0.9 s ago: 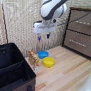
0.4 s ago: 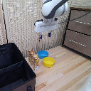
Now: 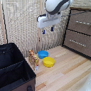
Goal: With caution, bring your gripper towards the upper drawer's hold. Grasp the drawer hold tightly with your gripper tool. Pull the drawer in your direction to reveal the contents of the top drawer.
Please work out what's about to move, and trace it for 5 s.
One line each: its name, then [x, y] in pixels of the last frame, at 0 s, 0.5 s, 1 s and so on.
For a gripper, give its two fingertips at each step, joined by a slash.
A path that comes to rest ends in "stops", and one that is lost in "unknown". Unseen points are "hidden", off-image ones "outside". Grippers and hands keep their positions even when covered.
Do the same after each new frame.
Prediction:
gripper: [52, 31]/[45, 33] [55, 28]/[48, 32] [57, 26]/[51, 31] [58, 26]/[53, 32] [59, 24]/[54, 31] [63, 17]/[58, 25] [68, 17]/[62, 25] [73, 18]/[68, 26] [80, 18]/[74, 26] [84, 19]/[79, 27] [87, 20]/[82, 28]

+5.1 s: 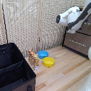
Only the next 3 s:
brown fabric drawer with rope handle: [82, 22] [82, 22] [81, 23] [79, 25] [77, 27] [76, 28] [76, 28]
gripper: [87, 20]/[82, 28] [88, 21]/[84, 26] [86, 23]/[85, 24] [78, 25]/[78, 26] [71, 28]/[70, 29] [71, 28]/[70, 29] [71, 27]/[70, 31]

